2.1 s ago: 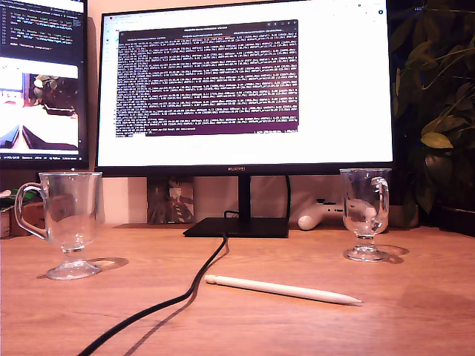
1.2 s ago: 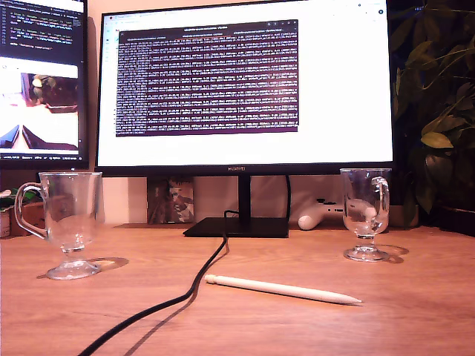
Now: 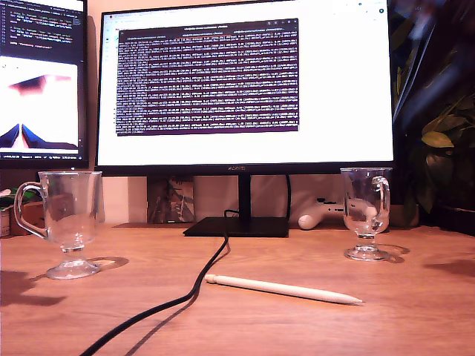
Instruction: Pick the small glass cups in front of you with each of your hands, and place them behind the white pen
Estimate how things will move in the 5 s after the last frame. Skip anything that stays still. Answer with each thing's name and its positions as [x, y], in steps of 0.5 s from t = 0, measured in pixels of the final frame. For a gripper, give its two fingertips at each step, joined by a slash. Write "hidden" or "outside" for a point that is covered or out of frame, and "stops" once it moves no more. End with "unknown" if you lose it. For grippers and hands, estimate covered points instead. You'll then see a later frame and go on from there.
clear footed glass mug: [68, 221] [68, 221] [68, 221] [68, 221] [68, 221] [68, 221] [68, 221] [68, 221] [82, 217] [110, 210] [128, 201]
clear footed glass mug: [366, 211] [366, 211] [361, 210] [356, 208] [349, 206] [343, 204] [342, 202] [341, 202] [337, 205] [331, 211] [325, 215]
left gripper: outside outside outside outside outside [18, 173]/[11, 168] [33, 196]/[27, 191] [37, 207]/[30, 203] [55, 202]/[52, 199] [83, 194]/[80, 190] [102, 184]/[98, 180]
right gripper: [393, 125]/[401, 132] [373, 174]/[407, 179] [368, 184]/[390, 187] [363, 195]/[373, 196] [356, 196]/[363, 197] [351, 195]/[358, 196] [349, 194]/[357, 195] [348, 194]/[356, 195] [345, 197]/[353, 197] [341, 201]/[350, 201] [338, 201]/[348, 200]

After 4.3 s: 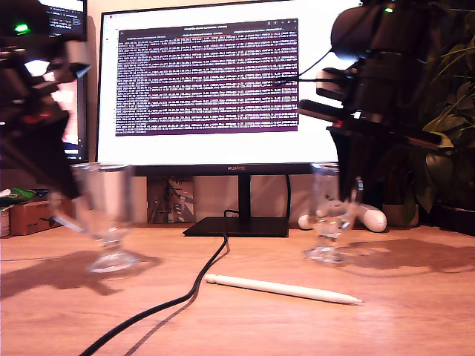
clear footed glass mug: [102, 213] [120, 205] [138, 196] [152, 186] [163, 174] [172, 165] [200, 156] [224, 165] [242, 182] [256, 196] [254, 201]
clear footed glass mug: [333, 210] [327, 213] [321, 217] [322, 219] [328, 221] stops
left gripper: [76, 198]/[73, 194] [94, 188]/[91, 184] [113, 178]/[109, 175] [127, 169]/[123, 165] [137, 160]/[133, 157] [145, 153]/[142, 150] [173, 147]/[168, 145] [195, 152]/[191, 149] [215, 168]/[210, 165] [230, 182]/[225, 179] [228, 188]/[224, 185]
right gripper: [343, 201]/[350, 201] [339, 201]/[348, 200] [335, 202]/[347, 199] [339, 202]/[356, 200] [347, 204]/[373, 201] [353, 205]/[386, 202] [343, 111]/[368, 121] [380, 44]/[405, 62] [391, 39]/[417, 55] [399, 35]/[427, 50] [399, 35]/[427, 50]

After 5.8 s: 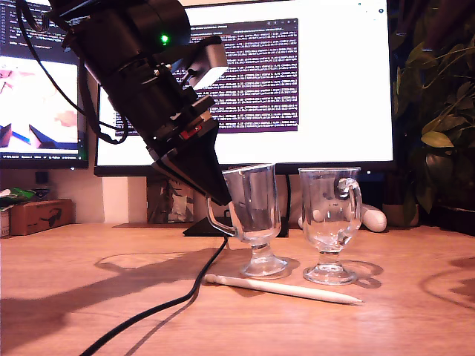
clear footed glass mug: [252, 217] [255, 213] [259, 208] [257, 210] [254, 214] [255, 220] [259, 220] stops
left gripper: [226, 205]/[222, 202] [230, 201]/[225, 198] [234, 195]/[228, 193] [232, 196]/[225, 194] [231, 197]/[223, 196] [224, 191]/[216, 190] [200, 177]/[193, 175] [150, 164]/[146, 161] [116, 144]/[112, 141] [80, 130]/[76, 127] [40, 153]/[35, 151]

